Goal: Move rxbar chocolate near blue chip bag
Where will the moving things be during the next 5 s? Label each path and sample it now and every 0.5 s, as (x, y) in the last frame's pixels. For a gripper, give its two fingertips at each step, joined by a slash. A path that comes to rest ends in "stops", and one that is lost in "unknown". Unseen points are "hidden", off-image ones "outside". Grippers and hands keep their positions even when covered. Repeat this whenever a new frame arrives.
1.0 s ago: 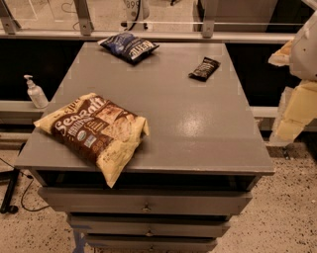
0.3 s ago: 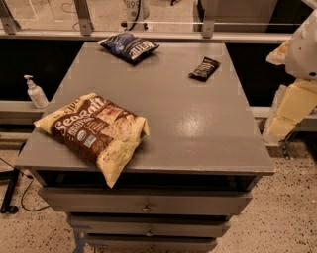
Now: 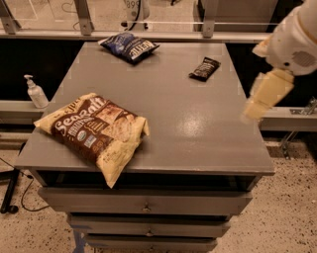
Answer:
robot gripper with yellow fingers: (243, 120)/(253, 51) (217, 95)/(236, 43) (210, 89)/(233, 44) (210, 87)/(235, 46) (208, 82)/(234, 49) (205, 79)/(231, 53) (198, 80)/(221, 58) (195, 78)/(212, 59) (194, 76)/(206, 60) (196, 73)/(205, 61) (197, 71)/(203, 61)

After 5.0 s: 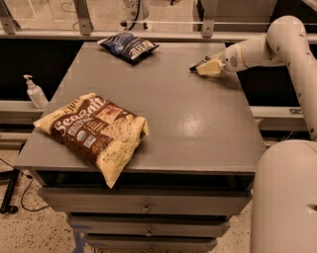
black rxbar chocolate bar: (204, 66) (201, 61) (188, 42) (177, 38) (168, 37) (160, 40) (155, 45) (152, 51) (151, 56) (150, 62) (150, 62)
robot gripper with yellow fingers: (197, 71)/(203, 61) (195, 67)/(201, 56) (181, 50)/(191, 30) (170, 48)/(178, 23) (161, 48)/(170, 22) (153, 49)/(161, 26) (148, 54)/(155, 32) (145, 58)/(153, 38) (145, 63)/(152, 43) (146, 66)/(156, 42) (156, 62)/(172, 28)

